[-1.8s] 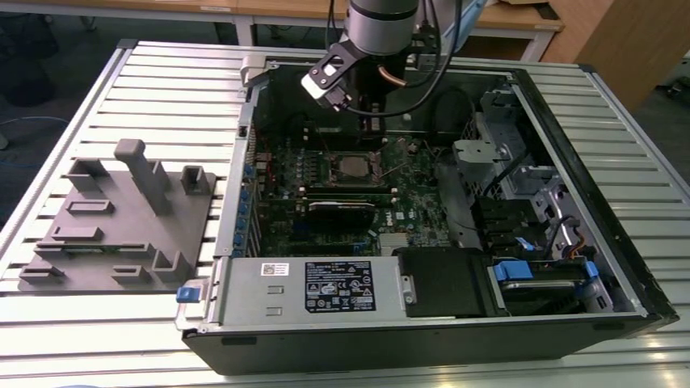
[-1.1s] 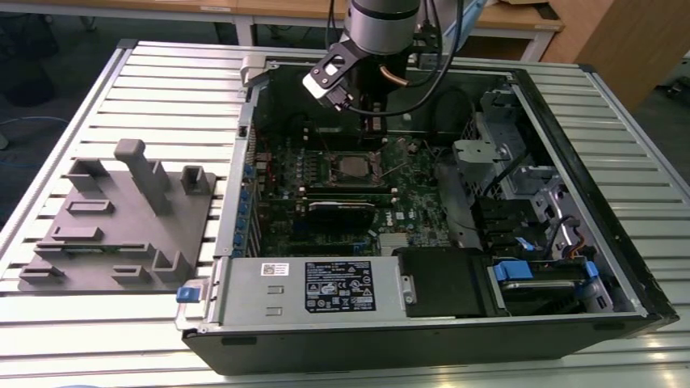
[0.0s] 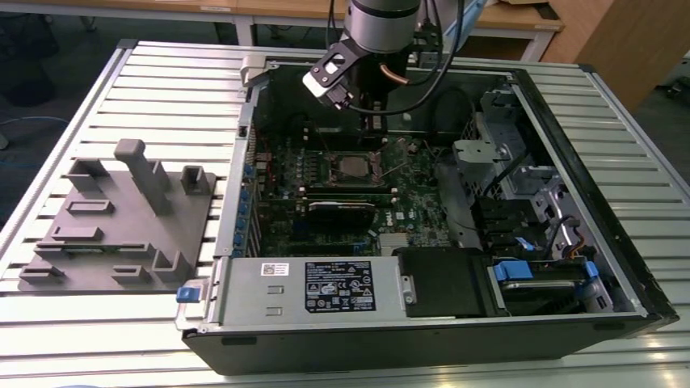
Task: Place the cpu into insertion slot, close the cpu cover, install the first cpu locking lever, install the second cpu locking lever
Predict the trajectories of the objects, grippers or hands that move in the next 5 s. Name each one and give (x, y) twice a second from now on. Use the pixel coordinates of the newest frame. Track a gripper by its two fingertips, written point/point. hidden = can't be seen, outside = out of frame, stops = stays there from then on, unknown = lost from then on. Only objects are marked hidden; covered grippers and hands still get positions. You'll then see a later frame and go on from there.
gripper: (366, 146)/(366, 145) (367, 146)/(367, 145) (369, 146)/(369, 145) (369, 146)/(369, 145) (372, 146)/(372, 145) (375, 146)/(375, 145) (376, 146)/(376, 145) stops

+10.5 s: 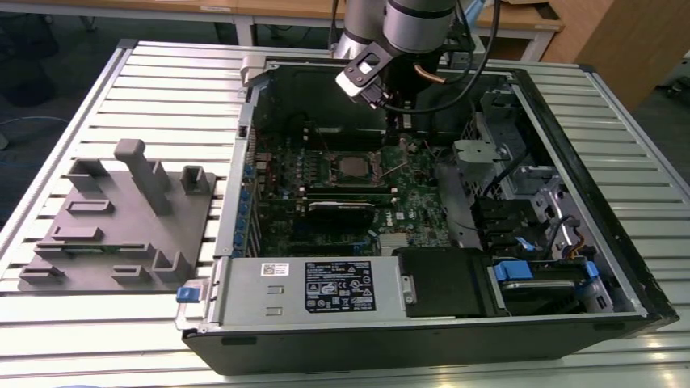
gripper: (391, 145)/(391, 145) (391, 145)/(391, 145) (392, 145)/(392, 145) (395, 145)/(395, 145) (398, 145)/(397, 145) (401, 146)/(401, 145) (405, 146)/(405, 145) (409, 146)/(409, 145) (413, 146)/(412, 146) stops

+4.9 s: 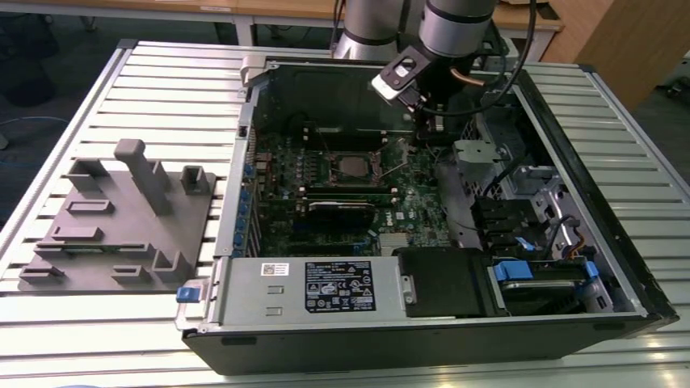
gripper: (417, 147)/(417, 147) (417, 149)/(417, 149) (417, 150)/(417, 150) (416, 152)/(416, 151) (416, 152)/(416, 152) (416, 152)/(416, 152) (415, 152)/(415, 152) (413, 152)/(413, 152) (409, 152)/(409, 152) stops

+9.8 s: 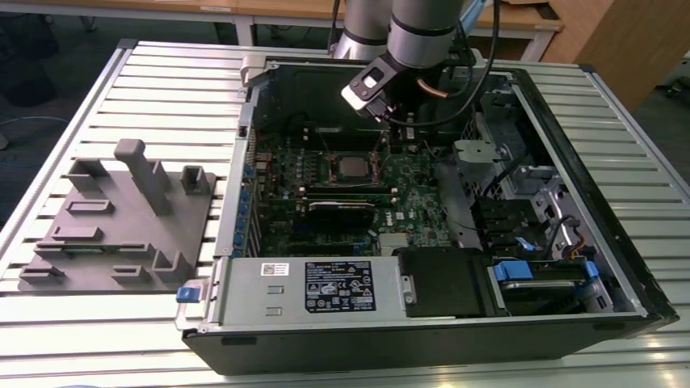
metal CPU socket cover: (380, 153) (379, 153) (378, 153) (376, 152) (375, 152) (373, 152) (364, 157) (356, 162) stops
gripper: (394, 154)/(394, 153) (393, 154)/(393, 153) (392, 154)/(392, 153) (390, 154)/(390, 154) (389, 154)/(389, 154) (387, 154)/(387, 154) (385, 154)/(385, 154) stops

